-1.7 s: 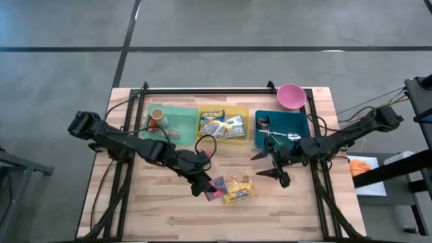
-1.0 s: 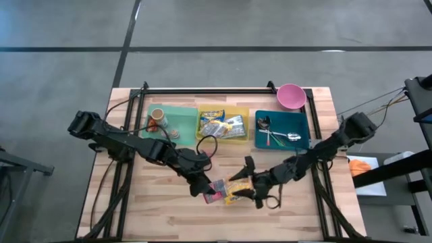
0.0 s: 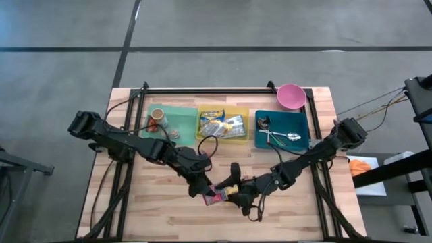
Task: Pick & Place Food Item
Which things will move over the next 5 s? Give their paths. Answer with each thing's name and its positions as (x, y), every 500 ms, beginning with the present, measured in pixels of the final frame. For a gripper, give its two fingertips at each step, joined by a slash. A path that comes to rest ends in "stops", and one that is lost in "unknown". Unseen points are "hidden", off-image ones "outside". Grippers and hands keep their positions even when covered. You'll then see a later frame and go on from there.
clear spice jar with pink lid: (216, 194) (216, 191) (217, 188) (216, 188) (214, 180) (213, 187) (213, 185) (213, 183) (205, 174) (191, 140) (185, 126)
robot's left gripper: (213, 187)/(214, 195) (214, 182)/(212, 197) (198, 169)/(199, 194) (201, 169)/(204, 193) (205, 172)/(206, 197) (210, 174)/(210, 199) (210, 181)/(210, 194) (210, 181)/(210, 194) (201, 171)/(204, 182) (187, 141)/(193, 147) (178, 123)/(186, 127)
robot's right gripper: (219, 198)/(216, 189) (219, 199)/(216, 189) (220, 194)/(219, 181) (218, 191)/(217, 178) (216, 187)/(216, 175) (216, 192)/(215, 180) (216, 193)/(215, 180) (217, 196)/(214, 177) (215, 186)/(216, 168) (220, 177)/(222, 164) (228, 173)/(230, 162)

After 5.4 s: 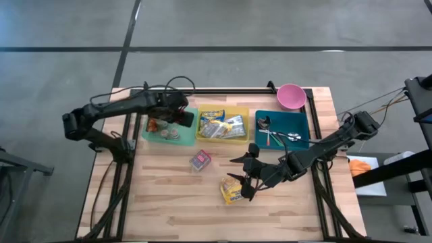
clear spice jar with pink lid: (181, 115) (180, 115) (176, 118) (174, 120) (175, 121) (176, 120) (177, 119) stops
robot's left gripper: (176, 118)/(184, 121) (176, 114)/(185, 115) (173, 117)/(182, 119) (172, 119)/(181, 121) (173, 121)/(181, 123) (171, 120)/(184, 122) (173, 118)/(185, 121) (173, 112)/(185, 116) (179, 133)/(188, 142) (187, 147)/(196, 157) (191, 155)/(199, 164)

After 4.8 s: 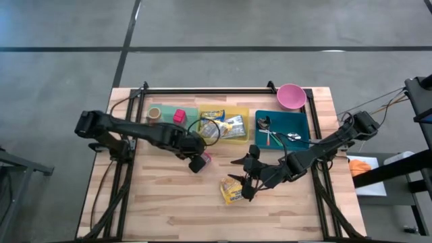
robot's left gripper: (190, 151)/(199, 161) (193, 156)/(202, 165) (192, 155)/(201, 165) (195, 155)/(203, 165) (195, 155)/(203, 167) (196, 157)/(201, 169) (193, 163)/(196, 176) (192, 164)/(197, 175) (187, 161)/(196, 169) (179, 152)/(187, 161) (179, 152)/(188, 162)

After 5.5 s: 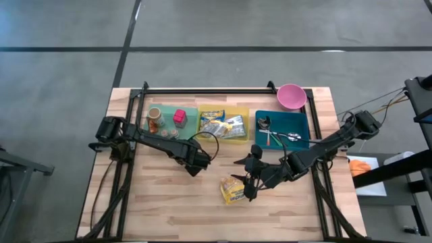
clear spice jar with pink lid: hidden hidden hidden hidden (188, 170) (190, 176) (195, 182) (199, 188) (200, 192) stops
robot's left gripper: (179, 153)/(188, 162) (180, 153)/(189, 163) (180, 154)/(189, 163) (181, 155)/(188, 165) (182, 163)/(190, 173) (184, 174)/(191, 184) (190, 175)/(194, 185) (193, 184)/(195, 193) (195, 188)/(196, 197) stops
robot's right gripper: (232, 175)/(234, 164) (232, 175)/(234, 164) (232, 175)/(234, 164) (232, 175)/(234, 164) (232, 175)/(234, 164) (232, 175)/(234, 164) (228, 175)/(231, 163) (225, 194)/(222, 181) (224, 203)/(219, 191) stops

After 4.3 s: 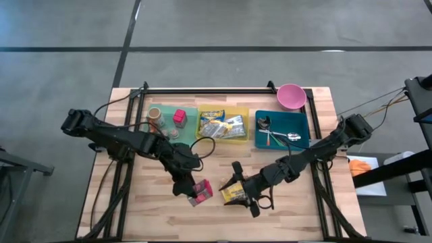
clear spice jar with pink lid: (200, 192) (200, 193) (201, 194) (201, 196) (202, 198) (203, 199) (212, 184) (216, 179) (217, 175) (219, 173) (220, 172)
robot's left gripper: (195, 188)/(196, 197) (196, 189)/(196, 198) (196, 190)/(196, 199) (197, 193)/(196, 202) (199, 193)/(197, 203) (200, 194)/(198, 204) (210, 178)/(210, 189) (212, 174)/(212, 186) (215, 170)/(213, 184) (217, 166)/(215, 180) (217, 166)/(215, 180)
robot's right gripper: (224, 204)/(219, 191) (225, 206)/(220, 193) (227, 209)/(218, 189) (226, 208)/(218, 187) (224, 205)/(217, 184) (216, 208)/(208, 187) (210, 188)/(212, 166) (220, 191)/(223, 168) (236, 183)/(236, 163) (225, 184)/(226, 165) (223, 181)/(225, 162)

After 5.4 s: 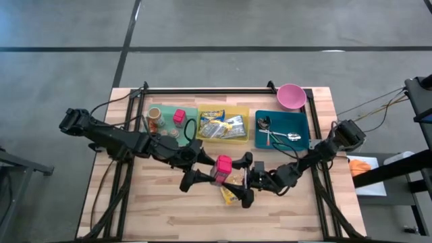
clear spice jar with pink lid: (221, 171) (220, 172) (220, 172) (219, 174) (220, 172) (216, 172) (212, 168) (210, 166) (208, 165) (193, 155) (186, 131)
robot's left gripper: (217, 168)/(215, 182) (217, 169)/(214, 183) (217, 169)/(214, 183) (216, 169)/(214, 184) (210, 164)/(213, 177) (208, 161)/(217, 171) (205, 161)/(214, 171) (204, 160)/(212, 168) (204, 163)/(209, 169) (190, 152)/(196, 158) (182, 131)/(189, 136)
robot's right gripper: (221, 180)/(223, 161) (220, 183)/(221, 164) (215, 185)/(217, 165) (215, 184)/(217, 169) (216, 181)/(220, 167) (211, 177)/(215, 165) (209, 172)/(213, 160) (209, 171)/(214, 159) (208, 174)/(214, 158) (212, 170)/(217, 158) (226, 167)/(228, 163)

